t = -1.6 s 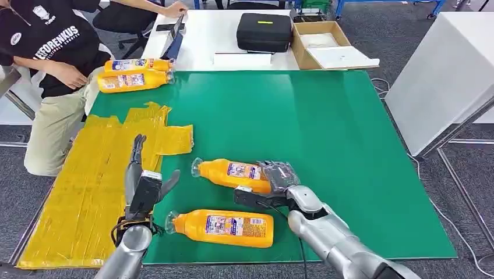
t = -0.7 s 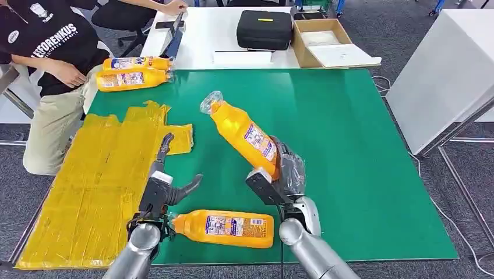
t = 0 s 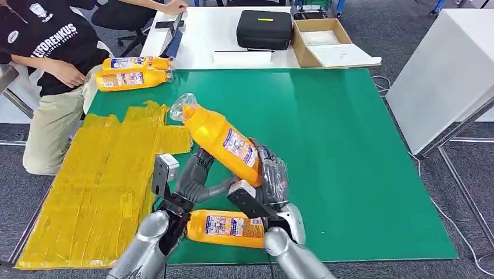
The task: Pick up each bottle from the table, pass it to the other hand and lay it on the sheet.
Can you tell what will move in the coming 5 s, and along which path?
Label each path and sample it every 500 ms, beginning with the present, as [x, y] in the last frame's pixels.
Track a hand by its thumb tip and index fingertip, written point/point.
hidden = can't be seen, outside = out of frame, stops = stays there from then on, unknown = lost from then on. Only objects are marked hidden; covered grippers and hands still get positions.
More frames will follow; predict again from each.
orange detergent bottle: [222, 143] [215, 148] [210, 150] [210, 148] [198, 145] [169, 138] [137, 133] [106, 149] [105, 166] [108, 166] [111, 163]
left robot hand: [235, 179]/[208, 143] [225, 165]/[210, 121] [218, 154]/[213, 111] [216, 148]/[214, 116] [209, 144]/[201, 116] [188, 137]/[170, 113] [160, 134]/[136, 107] [126, 158]/[118, 124] [129, 171]/[123, 141] [133, 173]/[121, 138] [138, 168]/[107, 129]
right robot hand: [235, 180]/[250, 139] [230, 182]/[245, 143] [227, 182]/[242, 145] [226, 182]/[242, 144] [233, 185]/[256, 145] [250, 196]/[290, 150] [260, 202]/[307, 154] [262, 200]/[311, 152] [255, 189]/[299, 139] [253, 190]/[293, 143] [252, 193]/[291, 144]

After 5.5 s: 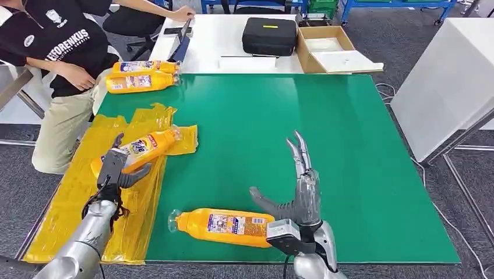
orange detergent bottle: [135, 152] [147, 150] [141, 148] [142, 147] [142, 147] [142, 146] [144, 139] [144, 126] [134, 94] stops
left robot hand: [149, 165]/[122, 134] [155, 163]/[130, 133] [159, 164]/[127, 128] [154, 154]/[110, 109] [162, 156]/[121, 111] [166, 152]/[128, 109] [165, 150]/[128, 110] [170, 147]/[133, 110] [171, 147]/[134, 113] [168, 147]/[132, 116] [168, 144]/[132, 115]
right robot hand: [251, 188]/[287, 139] [249, 188]/[284, 139] [247, 188]/[278, 138] [242, 196]/[261, 145] [226, 223]/[215, 164] [216, 235]/[209, 176] [223, 236]/[218, 182] [224, 230]/[222, 182] [220, 230]/[213, 183] [219, 235]/[206, 183] [221, 248]/[206, 189]
human hand on the left: [94, 79]/[91, 86] [94, 79]/[92, 86] [88, 77]/[86, 84] [89, 74]/[87, 81] [87, 78]/[86, 90] [91, 122]/[81, 145] [89, 129]/[84, 150] [108, 113]/[108, 136] [80, 82]/[85, 102] [85, 79]/[87, 90] [94, 72]/[94, 81]

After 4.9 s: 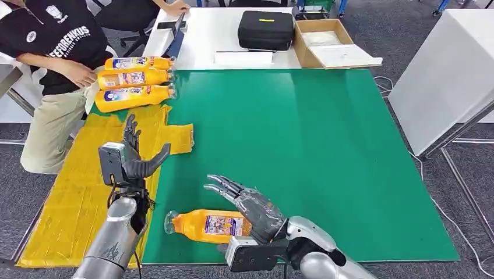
orange detergent bottle: [222, 228] [222, 228] [221, 227] [219, 224] [216, 221] [215, 220] [215, 226] [212, 231] [202, 236] [199, 230] [196, 224]
left robot hand: [168, 144]/[133, 115] [166, 144]/[130, 117] [164, 145]/[128, 119] [158, 149]/[122, 125] [153, 154]/[116, 130] [148, 158]/[111, 135] [148, 159]/[112, 137] [152, 158]/[116, 134] [157, 157]/[121, 132] [153, 159]/[117, 135] [149, 162]/[112, 138]
right robot hand: [219, 247]/[205, 187] [229, 250]/[214, 198] [234, 247]/[223, 207] [237, 245]/[224, 204] [239, 243]/[224, 201] [244, 241]/[227, 199] [256, 244]/[239, 202] [255, 255]/[240, 210] [238, 265]/[223, 219] [232, 254]/[216, 213] [226, 244]/[210, 208]

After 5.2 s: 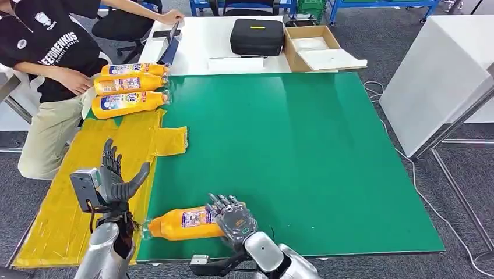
orange detergent bottle: [195, 222] [194, 219] [216, 193] [245, 152] [257, 125] [244, 121] [231, 124] [220, 127] [216, 130] [213, 134] [207, 134]
left robot hand: [147, 163]/[110, 139] [147, 156]/[110, 133] [143, 163]/[106, 142] [169, 165]/[142, 135] [199, 162]/[180, 123] [229, 153]/[213, 105] [230, 148]/[210, 102] [227, 148]/[206, 105] [226, 143]/[210, 103] [224, 139]/[214, 102] [218, 135]/[211, 100]
right robot hand: [223, 240]/[207, 206] [222, 234]/[207, 201] [239, 215]/[232, 179] [250, 182]/[264, 150] [251, 160]/[278, 130] [238, 156]/[266, 124] [230, 160]/[254, 125] [227, 161]/[243, 125] [225, 163]/[240, 127] [223, 166]/[236, 129] [219, 168]/[236, 130]

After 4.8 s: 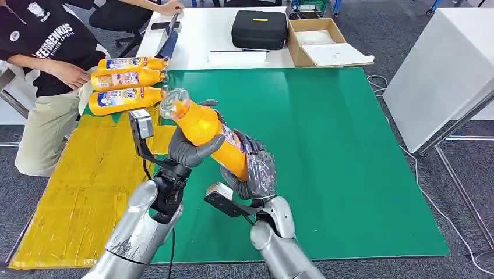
orange detergent bottle: [211, 136] [195, 131] [133, 128] [101, 148] [79, 173] [108, 187] [133, 185] [161, 157] [168, 153] [168, 153] [163, 153]
left robot hand: [223, 136]/[216, 102] [204, 130]/[194, 96] [158, 126]/[130, 105] [133, 150]/[114, 124] [116, 181]/[111, 143] [137, 196]/[138, 162] [150, 205]/[155, 158] [154, 195]/[148, 156] [173, 187]/[141, 150] [184, 202]/[152, 137] [181, 198]/[150, 136]
right robot hand: [222, 167]/[235, 130] [213, 170]/[241, 128] [231, 189]/[272, 141] [280, 191]/[342, 151] [335, 187]/[421, 158] [334, 191]/[415, 160] [315, 189]/[380, 156] [308, 185]/[368, 149] [303, 185]/[364, 147] [290, 189]/[332, 139] [306, 174]/[341, 138]
human hand on the left: [87, 74]/[85, 82] [87, 74]/[85, 82] [87, 74]/[84, 82] [87, 67]/[88, 76] [89, 59]/[92, 68] [86, 2]/[96, 0] [80, 9]/[83, 1] [76, 11]/[79, 13] [79, 18]/[79, 32] [123, 118]/[111, 139] [140, 129]/[125, 154]

